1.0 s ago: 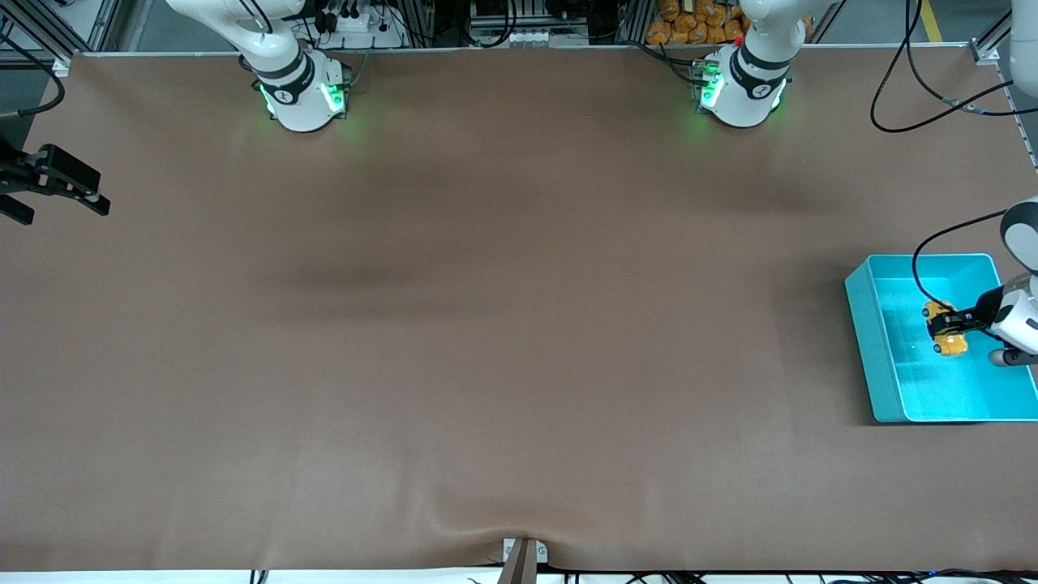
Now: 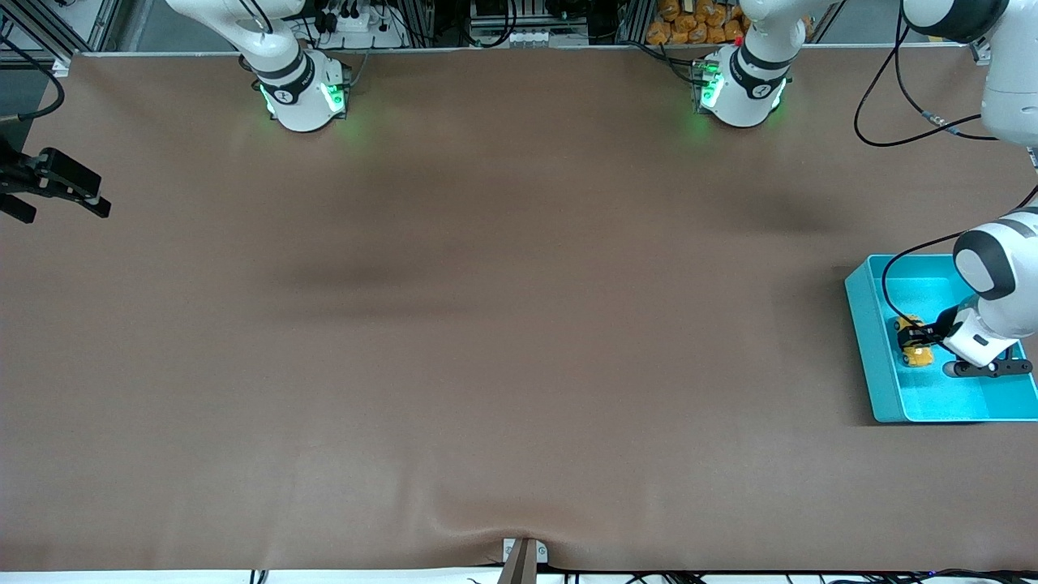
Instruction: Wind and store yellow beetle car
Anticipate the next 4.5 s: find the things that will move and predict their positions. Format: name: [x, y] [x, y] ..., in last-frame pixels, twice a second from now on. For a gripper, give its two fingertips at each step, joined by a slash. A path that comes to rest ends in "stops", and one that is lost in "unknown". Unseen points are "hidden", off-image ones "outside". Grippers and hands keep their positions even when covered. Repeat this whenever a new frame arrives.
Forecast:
robot's left gripper: [902, 345]/[923, 344] [901, 346]/[929, 344] [947, 327]/[999, 324] [927, 289]/[983, 286] [868, 230]/[931, 230] [889, 199]/[957, 200] [886, 197]/[952, 196] [886, 189]/[954, 190] [892, 183]/[964, 183] [889, 184]/[960, 184]

